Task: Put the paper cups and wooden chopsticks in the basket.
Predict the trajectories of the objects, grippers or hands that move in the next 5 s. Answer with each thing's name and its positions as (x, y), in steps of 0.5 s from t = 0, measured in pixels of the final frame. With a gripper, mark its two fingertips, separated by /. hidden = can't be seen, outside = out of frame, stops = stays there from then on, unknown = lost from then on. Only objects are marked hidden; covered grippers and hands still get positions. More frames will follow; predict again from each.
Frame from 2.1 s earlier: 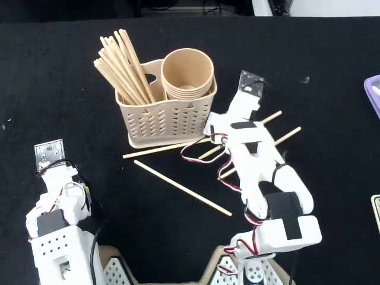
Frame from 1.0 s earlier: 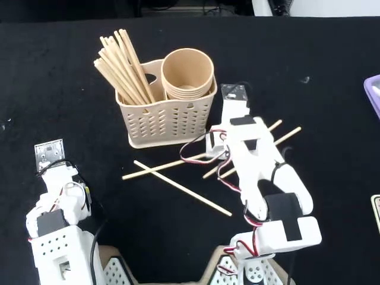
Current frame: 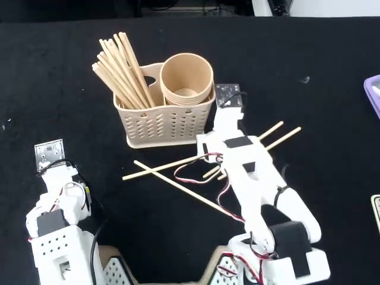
wooden chopstick: (175, 164) (175, 164) (175, 164) (175, 164) (175, 164) (191, 192) (205, 203) (217, 199) (229, 195) (234, 194) (232, 195)
right gripper: (214, 148)/(227, 148) (215, 148)/(229, 149) (216, 147)/(230, 150) (217, 146)/(231, 151) (216, 147)/(231, 152) (217, 155)/(229, 158) (223, 157)/(234, 159) (235, 156)/(247, 159) (247, 154)/(260, 158) (246, 155)/(262, 158) (232, 155)/(257, 157)

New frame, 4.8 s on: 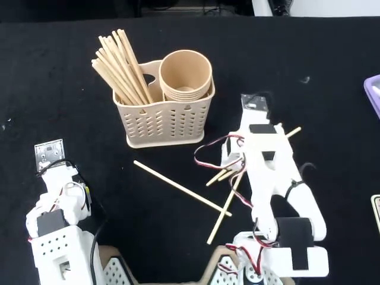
wooden chopstick: (232, 195) (232, 195) (223, 190) (224, 181) (233, 181) (239, 184) (235, 184) (233, 180) (235, 179) (237, 175) (244, 169)
wooden chopstick: (244, 154) (244, 154) (235, 150) (233, 149) (232, 149) (230, 149) (226, 146) (225, 143) (226, 142) (231, 130) (241, 104)
wooden chopstick: (259, 153) (259, 153) (241, 147) (237, 146) (236, 146) (234, 145) (230, 143) (229, 140) (230, 139) (235, 127) (246, 100)
right gripper: (234, 158)/(255, 158) (230, 150)/(260, 156) (231, 147)/(245, 150) (231, 143)/(244, 145) (230, 144)/(247, 145) (227, 144)/(242, 145) (224, 142)/(233, 143) (223, 140)/(233, 141) (224, 139)/(234, 139) (228, 129)/(237, 130) (238, 111)/(247, 112)

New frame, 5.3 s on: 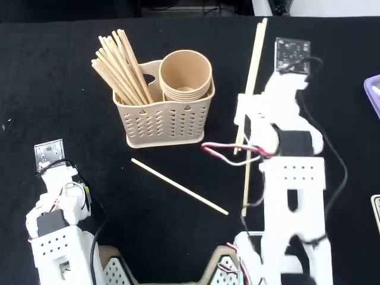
wooden chopstick: (248, 166) hidden hidden hidden (243, 161) (243, 161) hidden hidden (244, 158) (252, 156) (251, 174)
wooden chopstick: (248, 88) (214, 71) (182, 56) (152, 55) (131, 66) (123, 94) stops
wooden chopstick: (252, 84) (218, 66) (185, 52) (155, 52) (137, 60) (135, 80) stops
right gripper: (243, 100)/(252, 101) (208, 83)/(220, 81) (175, 69)/(188, 65) (148, 68)/(159, 63) (129, 71)/(145, 63) (122, 82)/(156, 67) (203, 140)/(235, 127) (225, 150)/(248, 143) (240, 154)/(253, 152) (249, 154)/(254, 152) (247, 175)/(250, 171)

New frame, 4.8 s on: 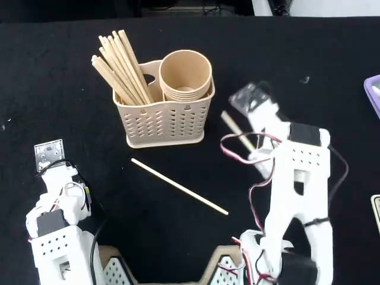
wooden chopstick: (259, 157) (237, 200) (199, 197) (198, 197) (198, 197) (199, 196) (202, 181) (181, 154) (140, 97) (133, 60) (136, 58)
wooden chopstick: (179, 186) (179, 186) (179, 186) (179, 186) (179, 186) (180, 186) (181, 169) (157, 134) (119, 71) (123, 39) (131, 39)
right gripper: (255, 157)/(260, 153) (233, 201)/(236, 197) (198, 198)/(201, 194) (194, 198)/(199, 192) (191, 198)/(198, 190) (191, 195)/(196, 190) (188, 176)/(193, 171) (168, 150)/(175, 142) (126, 95)/(138, 86) (122, 55)/(133, 48) (129, 57)/(141, 50)

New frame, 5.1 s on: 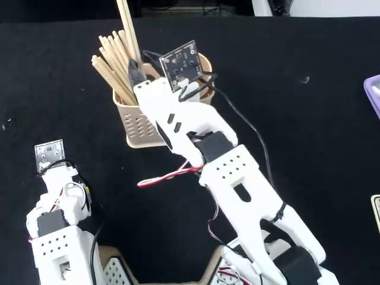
wooden chopstick: (137, 59) (139, 72) stops
wooden chopstick: (132, 40) (146, 75) stops
left gripper: (59, 178)/(64, 177) (59, 178)/(64, 177) (58, 179)/(63, 178) (59, 181)/(64, 180) (82, 182)/(87, 182) (90, 182)/(94, 183) (80, 182)/(84, 182) stops
right gripper: (131, 59)/(143, 52) (151, 73)/(164, 65) (218, 133)/(224, 131) (226, 162)/(232, 161) (230, 175)/(235, 174) (239, 179)/(244, 179) (247, 179)/(252, 179) stops

